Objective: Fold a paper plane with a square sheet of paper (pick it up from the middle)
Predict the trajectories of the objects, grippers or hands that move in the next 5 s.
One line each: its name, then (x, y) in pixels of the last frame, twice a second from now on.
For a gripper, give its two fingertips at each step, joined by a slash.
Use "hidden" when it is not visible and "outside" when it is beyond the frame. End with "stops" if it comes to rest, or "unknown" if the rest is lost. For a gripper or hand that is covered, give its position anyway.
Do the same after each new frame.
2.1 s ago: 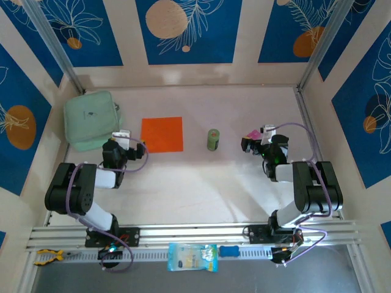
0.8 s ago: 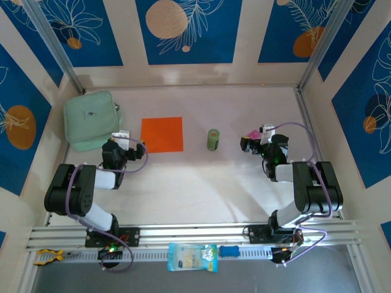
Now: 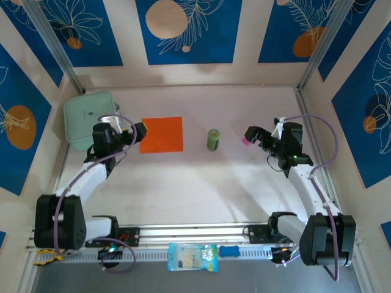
orange square paper sheet: (162, 134) (162, 134) (162, 136) (164, 150) (166, 173) (166, 174) (166, 174) (175, 177) stops
robot's left gripper: (125, 128)/(142, 122) (153, 127)/(168, 122) (160, 141)/(177, 137) (162, 161)/(179, 158) (154, 179)/(174, 177) (152, 167)/(171, 168) (154, 177)/(172, 177) (168, 184)/(187, 184) (171, 171)/(191, 174) (170, 176)/(189, 181) (169, 176)/(188, 180)
robot's right gripper: (252, 129)/(268, 138) (238, 140)/(252, 150) (232, 144)/(246, 155) (226, 156)/(241, 166) (221, 169)/(237, 179) (210, 168)/(228, 176) (212, 169)/(230, 176) (226, 163)/(243, 174) (224, 168)/(241, 178) (220, 172)/(238, 181) (219, 172)/(236, 181)

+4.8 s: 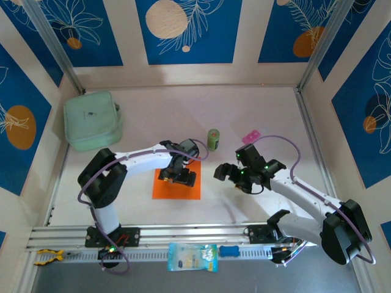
orange square paper sheet: (177, 178) (177, 178) (177, 178) (177, 178) (178, 178) (179, 178) (192, 172) (208, 173) (206, 178) (204, 180) (201, 180)
robot's left gripper: (170, 177)/(189, 181) (167, 172)/(187, 175) (169, 173)/(188, 175) (168, 175)/(187, 176) (170, 175)/(187, 177) (174, 175)/(185, 176) (189, 169)/(197, 168) (203, 171)/(209, 169) (199, 178)/(205, 176) (195, 180)/(204, 176) (188, 178)/(197, 176)
robot's right gripper: (220, 173)/(237, 182) (217, 172)/(234, 181) (216, 173)/(234, 182) (216, 173)/(233, 182) (216, 173)/(233, 182) (224, 165)/(241, 174) (233, 162)/(247, 172) (231, 160)/(242, 169) (226, 168)/(236, 175) (221, 165)/(230, 172) (216, 169)/(224, 175)

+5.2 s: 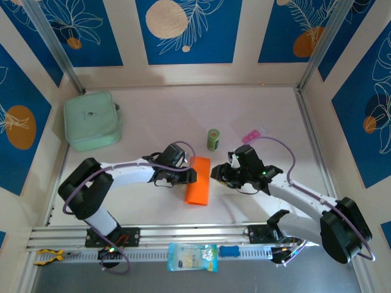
robot's right gripper: (213, 172)/(219, 176) (208, 177)/(212, 179) (203, 179)/(204, 180) (207, 182)/(208, 182) (210, 183)/(210, 183) (210, 183)/(210, 183) (208, 177)/(210, 178) (226, 171)/(228, 172) (227, 173)/(230, 174) stops

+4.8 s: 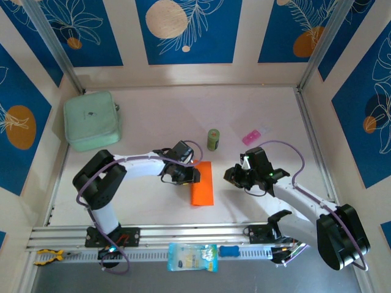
robot's right gripper: (227, 173)/(229, 175) (227, 174)/(230, 176) (227, 174)/(230, 176) (227, 174)/(229, 176) (227, 174)/(229, 176) (226, 175)/(229, 177) (224, 178)/(227, 179) (214, 178)/(215, 178) (214, 177)/(216, 178) (211, 179)/(211, 179) (208, 180)/(208, 180)

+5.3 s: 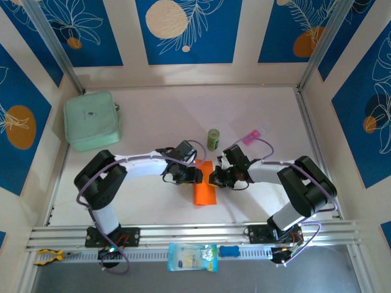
robot's left gripper: (190, 179)/(200, 179) (202, 171)/(202, 171) (207, 175)/(207, 175) (201, 180)/(201, 180) (203, 177)/(203, 177) (202, 186)/(202, 186) (206, 185)/(206, 185) (202, 193)/(202, 193) (203, 190)/(204, 190) (201, 198)/(202, 198) (198, 198)/(199, 198)

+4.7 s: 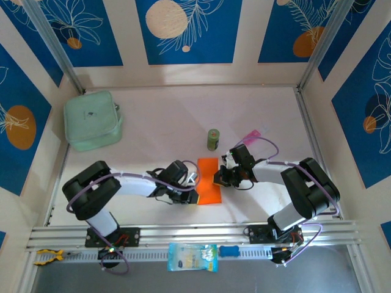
robot's left gripper: (199, 201)/(200, 201) (206, 190)/(206, 190) (204, 200)/(205, 200) (199, 201)/(199, 201) (200, 174)/(201, 174) (204, 174)/(204, 174) (202, 175)/(203, 175) (201, 169)/(202, 169) (202, 167)/(203, 167) (201, 164)/(202, 163) (199, 159)/(200, 159)

